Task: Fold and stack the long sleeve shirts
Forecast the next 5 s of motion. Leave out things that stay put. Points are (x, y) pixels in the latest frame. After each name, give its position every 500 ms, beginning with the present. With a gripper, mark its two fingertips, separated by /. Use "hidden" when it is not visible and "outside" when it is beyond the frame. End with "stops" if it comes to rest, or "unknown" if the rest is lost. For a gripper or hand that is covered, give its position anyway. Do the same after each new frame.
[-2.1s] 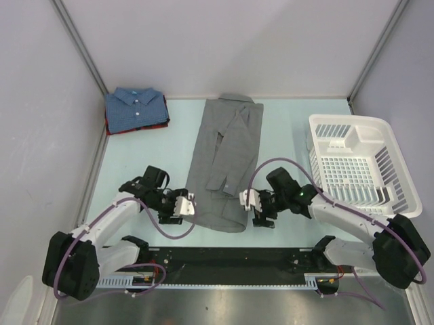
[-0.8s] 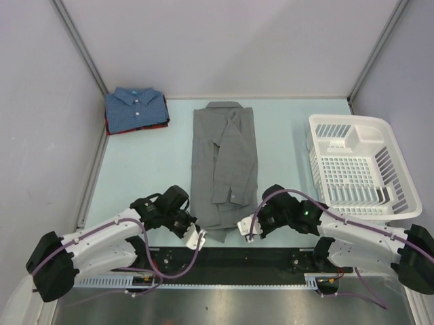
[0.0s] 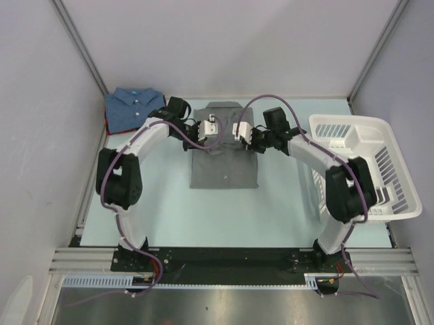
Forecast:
robot's left gripper: (205, 149)/(205, 149) (203, 144)/(203, 144) (181, 135)/(192, 144) (217, 177)/(225, 172) (211, 180)/(217, 173) (202, 183)/(210, 179) (219, 183)/(224, 177) (200, 179)/(206, 173) (201, 175)/(208, 173) (209, 161)/(217, 156) (207, 146)/(214, 145)
robot's right gripper: (244, 147)/(244, 147) (244, 143)/(245, 141) (245, 133)/(258, 121) (222, 168)/(232, 176) (231, 173)/(238, 181) (232, 173)/(240, 179) (219, 172)/(226, 183) (229, 174)/(235, 183) (236, 161)/(243, 170) (233, 148)/(240, 155) (238, 138)/(245, 144)

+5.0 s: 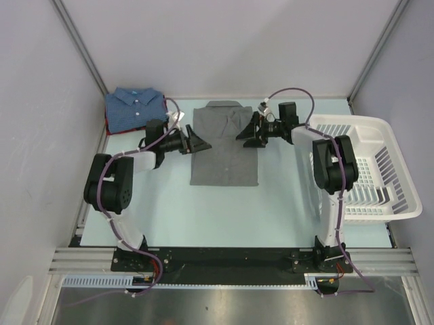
grey long sleeve shirt: (224, 145) (224, 145) (224, 145) (224, 145) (224, 145) (225, 162) (225, 173) (224, 168) stops
robot's left gripper: (204, 148)/(211, 146) (210, 144)/(218, 141) (185, 130)/(200, 139) (210, 162)/(212, 184) (217, 173)/(218, 184) (218, 188)/(218, 188) (217, 208)/(217, 208) (218, 149)/(218, 149) (219, 142)/(220, 143) (194, 135)/(202, 145) (198, 169)/(203, 170)
robot's right gripper: (237, 139)/(243, 146) (251, 141)/(258, 145) (252, 141)/(256, 142) (234, 145)/(239, 144) (227, 152)/(231, 152) (226, 150)/(232, 150) (239, 138)/(247, 138) (249, 132)/(258, 132) (250, 143)/(260, 143) (250, 149)/(260, 149) (250, 174)/(253, 175)

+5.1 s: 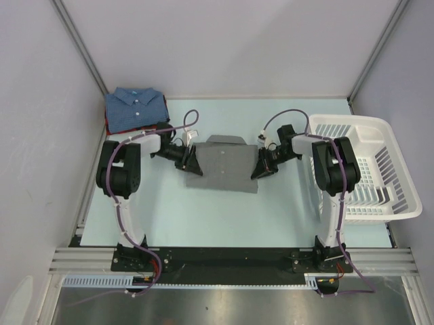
grey long sleeve shirt: (223, 165) (226, 178) (228, 184) (228, 184) (228, 183) (227, 179) (227, 176) (228, 169) stops
robot's left gripper: (199, 174)/(203, 174) (190, 186)/(198, 188) (208, 143)/(209, 157) (222, 155)/(220, 166) (222, 167)/(221, 173) (224, 162)/(224, 162) (226, 154)/(226, 154) (229, 145)/(229, 145) (227, 143)/(228, 147) (205, 110)/(215, 128) (209, 155)/(216, 171)
robot's right gripper: (251, 178)/(252, 178) (259, 195)/(264, 197) (251, 142)/(256, 141) (234, 144)/(237, 144) (231, 149)/(236, 149) (234, 152)/(234, 152) (234, 153)/(234, 153) (234, 152)/(234, 152) (242, 142)/(248, 140) (245, 118)/(258, 111) (230, 153)/(241, 150)

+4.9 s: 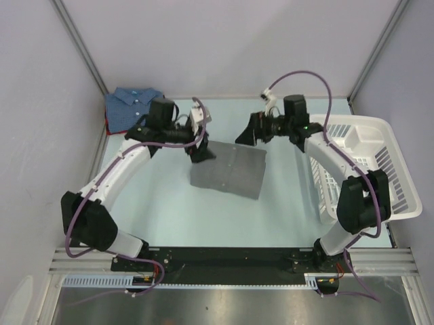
robot's left gripper: (209, 136)/(216, 156) (218, 177)/(223, 179) (211, 182)/(218, 176) (195, 178)/(201, 173) (215, 167)/(222, 164) (186, 172)/(194, 168) (184, 177)/(192, 173) (195, 179)/(202, 177) (197, 179)/(199, 179) (185, 183)/(189, 183) (211, 184)/(218, 188)
robot's right gripper: (235, 142)/(246, 138) (219, 175)/(227, 177) (234, 189)/(243, 196) (242, 178)/(251, 185) (230, 176)/(239, 182) (238, 164)/(249, 168) (226, 169)/(237, 165) (221, 171)/(232, 170) (222, 168)/(233, 170) (223, 169)/(234, 169) (225, 178)/(234, 180)

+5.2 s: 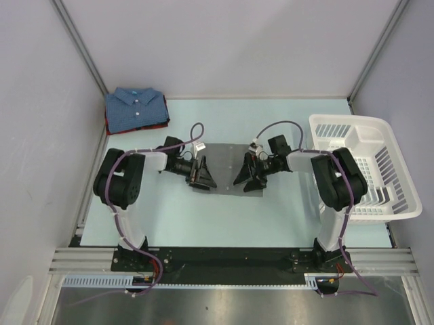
grey long sleeve shirt: (229, 170) (229, 170) (229, 170) (229, 170) (229, 170) (230, 170) (232, 175) (235, 193) stops
robot's left gripper: (209, 188)/(216, 186) (206, 163)/(213, 166) (218, 151)/(226, 147) (186, 147)/(196, 142) (159, 138)/(173, 133) (156, 153)/(169, 147) (156, 157)/(169, 154) (194, 180)/(202, 178) (209, 178)/(217, 176) (222, 180)/(229, 176) (224, 182)/(224, 182)
robot's right gripper: (235, 184)/(244, 190) (241, 148)/(249, 155) (234, 143)/(242, 151) (234, 126)/(244, 129) (199, 152)/(205, 144) (194, 189)/(197, 182) (212, 207)/(212, 207) (249, 233)/(242, 214) (244, 198)/(249, 189) stops

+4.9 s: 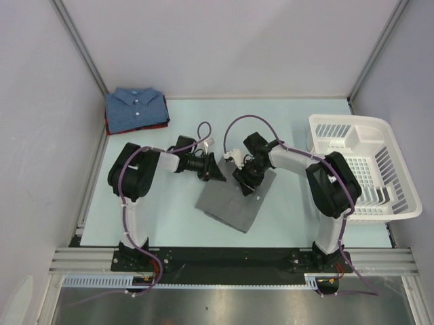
grey long sleeve shirt: (235, 194) (229, 190) (201, 173) (202, 171) (205, 171) (209, 175) (210, 175) (219, 173) (210, 169) (214, 171) (218, 176)
robot's left gripper: (224, 181)/(226, 180) (217, 177)/(217, 177) (191, 160)/(191, 160) (179, 130)/(179, 130) (220, 175)/(222, 177) (215, 155)/(233, 167) (179, 167)/(194, 169) (203, 196)/(214, 199) (173, 160)/(188, 165) (174, 163)/(182, 167) (193, 200)/(201, 203)
robot's right gripper: (244, 195)/(248, 188) (248, 186)/(258, 178) (242, 169)/(253, 167) (238, 162)/(248, 166) (250, 176)/(258, 186) (249, 175)/(258, 186) (236, 183)/(239, 185) (243, 167)/(243, 167) (221, 150)/(228, 144) (239, 143)/(254, 139) (261, 159)/(275, 159)

